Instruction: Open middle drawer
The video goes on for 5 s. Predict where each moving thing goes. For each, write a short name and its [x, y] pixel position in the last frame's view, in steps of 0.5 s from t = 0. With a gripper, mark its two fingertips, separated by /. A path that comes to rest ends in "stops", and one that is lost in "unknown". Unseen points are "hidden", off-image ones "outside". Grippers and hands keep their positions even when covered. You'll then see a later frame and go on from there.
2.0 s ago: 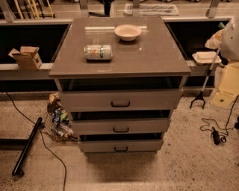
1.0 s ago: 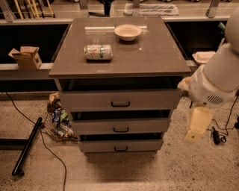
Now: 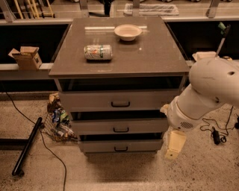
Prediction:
robot gripper: [161, 110]/[170, 158] [154, 116]/[161, 159] [146, 121]/[152, 161] [141, 123]/[146, 160] [141, 119]/[146, 154] [139, 116]/[145, 149] [137, 113]/[144, 145] [136, 113]/[141, 142] [135, 115]/[139, 138] [134, 118]/[137, 135] [134, 122]/[136, 135]

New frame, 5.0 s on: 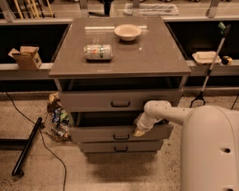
grey drawer with black handle: [121, 127] [121, 128] [121, 128] [121, 128] [121, 128] [121, 128] [121, 128] [121, 130] [122, 133] stops
robot gripper: [134, 122]/[136, 135] [134, 123]/[137, 136] [134, 123]/[137, 136] [135, 117]/[138, 143] [135, 117]/[139, 148] [136, 120]/[140, 151] [138, 125]/[141, 153] [140, 134]/[142, 148] [140, 138]/[143, 148] [140, 139]/[143, 151] [140, 139]/[143, 151]

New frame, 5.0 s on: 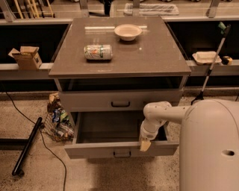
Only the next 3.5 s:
grey drawer with black handle: [122, 135] [122, 135] [122, 135] [122, 136] [122, 137] [122, 140] [122, 144] [122, 143]
robot gripper: [140, 139]/[143, 151] [144, 133]/[146, 158] [146, 134]/[149, 162] [149, 139]/[151, 164] [151, 144]/[153, 166] [152, 150]/[155, 166] [153, 155]/[156, 167] [155, 148]/[158, 171]

